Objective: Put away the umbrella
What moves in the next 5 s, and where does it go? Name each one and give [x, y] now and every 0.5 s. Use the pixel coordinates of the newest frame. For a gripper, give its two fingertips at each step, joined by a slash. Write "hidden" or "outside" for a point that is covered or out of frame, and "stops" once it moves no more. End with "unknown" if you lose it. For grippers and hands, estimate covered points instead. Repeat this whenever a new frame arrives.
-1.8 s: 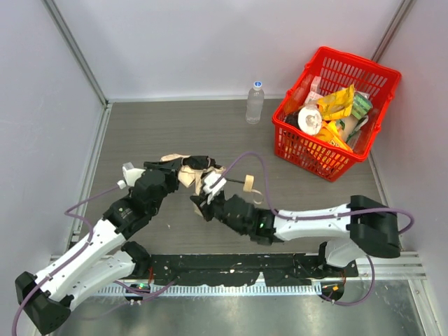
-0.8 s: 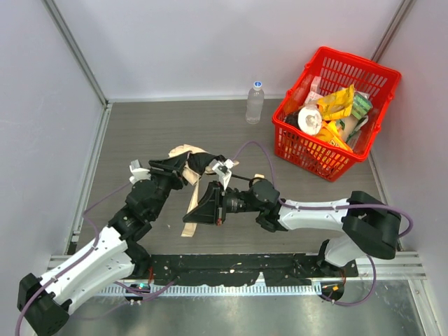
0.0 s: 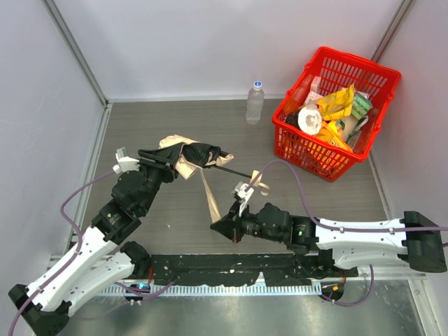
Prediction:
beige and black folding umbrella: [205, 160] [205, 162] [204, 160] [206, 158] [203, 158] [191, 160] [193, 159] [206, 157] [216, 154] [220, 152] [219, 149]
robot's left gripper: [182, 149]/[182, 143] [182, 150]/[182, 144] [183, 147]/[183, 141] [185, 142]/[183, 136] [182, 144]/[181, 138] [165, 148]/[167, 143] [175, 146]/[176, 141] [192, 144]/[191, 140] [202, 138]/[201, 135] [205, 136]/[204, 133] [205, 136]/[203, 133]
robot's right gripper: [211, 227]/[211, 227] [190, 248]/[190, 248] [169, 253]/[169, 253] [190, 234]/[190, 234] [218, 238]/[226, 230] [246, 240]/[255, 236] [249, 199]/[258, 203] [234, 196]/[235, 208] [226, 201]/[224, 216] [222, 193]/[219, 207] [218, 193]/[214, 208]

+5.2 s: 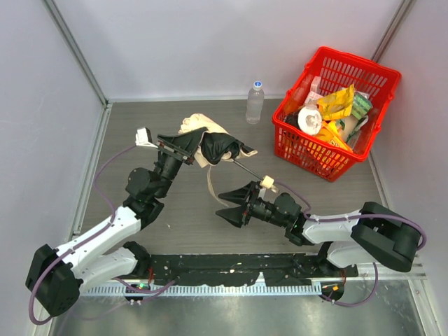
beige and black folding umbrella: [219, 147] [220, 149] [222, 150] [221, 153] [214, 172] [213, 198] [213, 199] [207, 196] [204, 197] [204, 202] [211, 200]
robot's left gripper: [205, 130]/[204, 128] [207, 132]/[205, 130] [207, 135]/[206, 132] [208, 135]/[207, 132] [201, 155]/[201, 151] [205, 185]/[207, 180] [204, 184]/[208, 180] [195, 177]/[199, 174] [189, 177]/[193, 174] [189, 189]/[194, 185] [200, 184]/[204, 181]
robot's right gripper: [219, 196]/[216, 211] [214, 192]/[210, 205] [212, 198]/[209, 212] [209, 205]/[209, 205] [226, 204]/[226, 204] [231, 206]/[231, 206] [228, 200]/[228, 200] [231, 220]/[231, 220] [235, 214]/[235, 214] [227, 188]/[227, 188] [209, 195]/[209, 195]

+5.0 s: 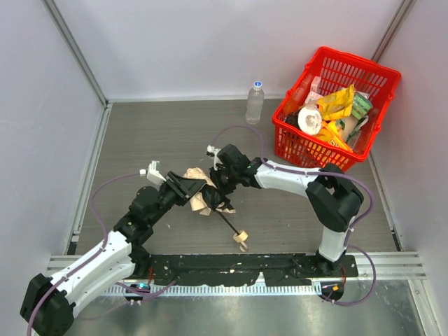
beige and black folding umbrella: [211, 200] [210, 202] [208, 204] [205, 211] [202, 213] [202, 206] [203, 205] [205, 202] [203, 201] [200, 194] [197, 189]
robot's left gripper: [200, 182]/[203, 179] [201, 175]/[202, 171] [197, 191]/[200, 185] [191, 199]/[195, 194] [188, 198]/[192, 193] [184, 190]/[188, 185] [188, 192]/[190, 187] [193, 189]/[196, 185] [189, 188]/[192, 185] [186, 180]/[188, 176] [179, 172]/[179, 168]
robot's right gripper: [210, 197]/[210, 197] [204, 183]/[204, 183] [200, 167]/[200, 167] [220, 173]/[220, 173] [233, 182]/[241, 178] [194, 207]/[202, 196] [204, 201]/[204, 201] [218, 194]/[218, 194] [211, 204]/[211, 204] [202, 194]/[202, 194] [184, 195]/[184, 195]

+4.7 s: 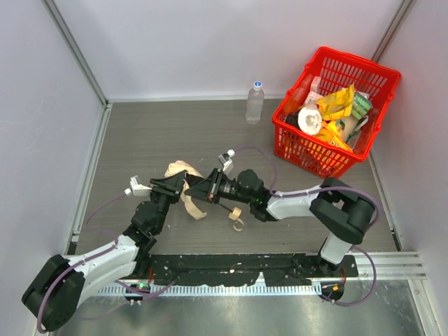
beige and black folding umbrella: [197, 189] [196, 189] [196, 191] [199, 195] [201, 197] [201, 194] [204, 195] [210, 199] [215, 204] [220, 208] [221, 209]
robot's left gripper: [182, 174]/[183, 170] [178, 172]/[178, 169] [181, 176]/[181, 172] [185, 180]/[186, 177] [189, 180]/[190, 178] [192, 179]/[193, 176] [192, 178]/[193, 176] [185, 195]/[189, 184] [177, 205]/[191, 192] [194, 187]/[209, 196] [201, 194]/[208, 206]
robot's right gripper: [186, 193]/[186, 193] [190, 194]/[191, 194] [209, 214]/[221, 207] [194, 190]/[207, 177] [198, 203]/[208, 190] [196, 200]/[202, 194] [198, 199]/[203, 194] [207, 202]/[212, 198] [213, 206]/[217, 202] [217, 210]/[220, 206] [220, 210]/[222, 207]

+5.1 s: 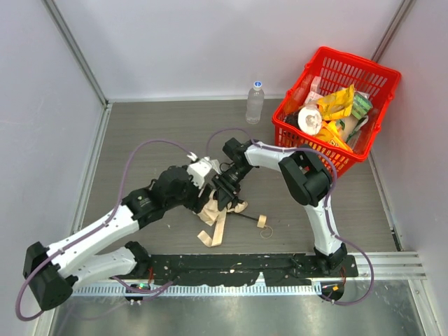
beige and black folding umbrella: [221, 209] [219, 203] [219, 203] [219, 203] [219, 203] [217, 201] [216, 199] [217, 193] [230, 174] [241, 119] [227, 178]
robot's left gripper: [196, 187]/[209, 198] [191, 209]/[203, 191] [194, 202]/[200, 179] [199, 208]/[206, 185] [194, 205]/[201, 182] [198, 204]/[205, 181] [200, 200]/[205, 181] [198, 197]/[206, 177] [171, 191]/[176, 172] [162, 185]/[171, 169] [158, 201]/[166, 184]
robot's right gripper: [220, 209]/[222, 206] [217, 204]/[222, 201] [217, 204]/[221, 200] [217, 204]/[221, 201] [217, 205]/[221, 201] [213, 205]/[217, 201] [210, 201]/[214, 196] [211, 200]/[215, 194] [228, 174]/[234, 166] [238, 114]/[245, 106] [225, 184]/[225, 177]

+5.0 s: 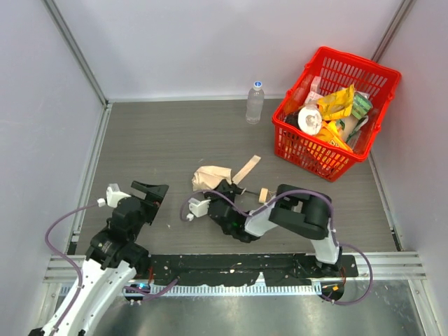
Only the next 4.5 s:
robot's left gripper: [158, 203]/[166, 185] [174, 208]/[182, 186] [194, 206]/[201, 184] [196, 195]/[203, 174] [202, 194]/[209, 172] [199, 204]/[207, 183] [204, 194]/[206, 188] stops
robot's right gripper: [223, 186]/[224, 178] [222, 198]/[223, 189] [221, 198]/[223, 189] [221, 198]/[223, 189] [220, 199]/[222, 190] [219, 199]/[221, 190] [219, 200]/[221, 190] [216, 206]/[223, 188] [209, 206]/[221, 188] [208, 206]/[217, 188]

